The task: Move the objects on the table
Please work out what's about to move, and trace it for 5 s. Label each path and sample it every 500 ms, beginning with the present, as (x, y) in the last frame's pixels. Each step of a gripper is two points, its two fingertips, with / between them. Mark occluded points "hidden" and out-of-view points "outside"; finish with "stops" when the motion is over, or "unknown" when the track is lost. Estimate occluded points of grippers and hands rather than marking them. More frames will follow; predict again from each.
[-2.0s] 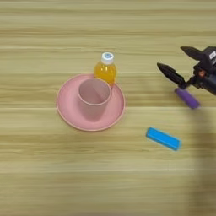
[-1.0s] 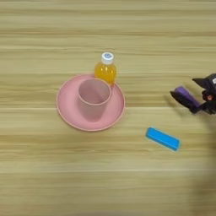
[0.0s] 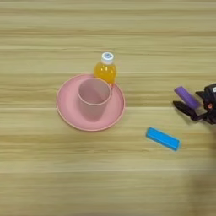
purple rectangular block: (187, 98) (187, 98) (186, 97) (184, 97) (175, 89) (161, 91) (144, 95) (138, 97) stops
black robot gripper: (173, 102)/(196, 92) (177, 102)/(192, 96) (179, 101)/(190, 96) (179, 100)/(188, 97) (171, 92)/(180, 88) (157, 94)/(165, 89) (141, 98)/(148, 92) (133, 102)/(141, 93) (130, 103)/(142, 90) (135, 105)/(149, 86) (145, 110)/(156, 87)

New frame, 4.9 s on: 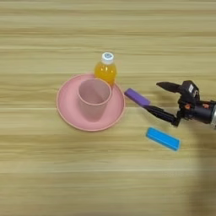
blue rectangular block: (163, 139) (163, 139) (163, 139) (163, 139) (163, 138) (163, 134) (163, 130) (164, 128) (165, 120) (168, 99) (168, 85)
black robot gripper: (143, 106)/(156, 84) (149, 124)/(157, 97) (152, 134)/(158, 105) (154, 141)/(158, 112) (156, 144)/(159, 118) (156, 139)/(159, 121) (157, 134)/(158, 122) (157, 131)/(160, 121) (158, 124)/(162, 113) (161, 101)/(166, 93) (160, 86)/(167, 80)

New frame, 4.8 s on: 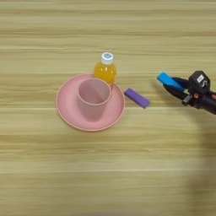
blue rectangular block: (171, 83) (163, 88) (162, 90) (162, 91) (162, 91) (162, 91) (162, 91) (162, 91) hidden hidden hidden
black robot gripper: (163, 85)/(170, 78) (156, 88)/(163, 82) (153, 91)/(165, 83) (149, 90)/(166, 79) (143, 80)/(164, 66) (135, 65)/(157, 47) (124, 58)/(146, 36) (109, 61)/(129, 36) (99, 64)/(119, 43) (93, 67)/(110, 49) (94, 64)/(107, 51)

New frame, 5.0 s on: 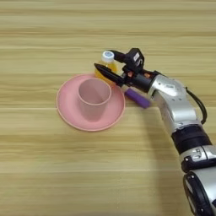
orange juice bottle with white cap: (106, 74) (105, 72) (106, 67) (125, 53) (132, 65) (134, 62) stops
black robot gripper: (94, 64)/(107, 51) (96, 59)/(105, 50) (97, 54)/(107, 45) (119, 36)/(131, 28) (127, 48)/(139, 42) (129, 45)/(141, 39) (127, 44)/(143, 36) (126, 43)/(146, 33) (124, 43)/(148, 30) (125, 32)/(150, 19) (123, 28)/(148, 8)

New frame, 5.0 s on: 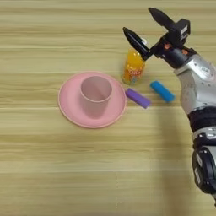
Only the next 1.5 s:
black robot gripper: (123, 28)/(148, 8) (115, 49)/(135, 22) (112, 74)/(125, 42) (114, 89)/(123, 55)

